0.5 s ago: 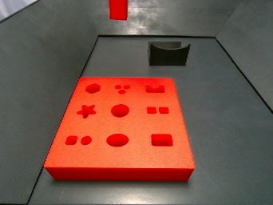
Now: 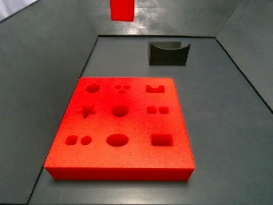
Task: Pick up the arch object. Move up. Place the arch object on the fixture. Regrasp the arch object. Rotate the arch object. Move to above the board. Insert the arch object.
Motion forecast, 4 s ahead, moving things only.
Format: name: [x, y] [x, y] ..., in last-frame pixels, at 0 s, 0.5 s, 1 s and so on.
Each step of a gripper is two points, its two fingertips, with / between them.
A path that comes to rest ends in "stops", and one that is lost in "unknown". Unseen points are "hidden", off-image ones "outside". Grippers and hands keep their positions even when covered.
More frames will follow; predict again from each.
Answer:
red arch peg: [122, 9] [134, 16] [145, 23] [157, 30] [158, 43] [159, 55] [162, 62] [162, 72] [161, 78]
gripper: outside outside outside [170, 8]/[148, 8] [171, 33]/[151, 33] [169, 44]/[150, 44] [173, 51]/[154, 51] [171, 63]/[154, 63] [170, 68]/[153, 68]

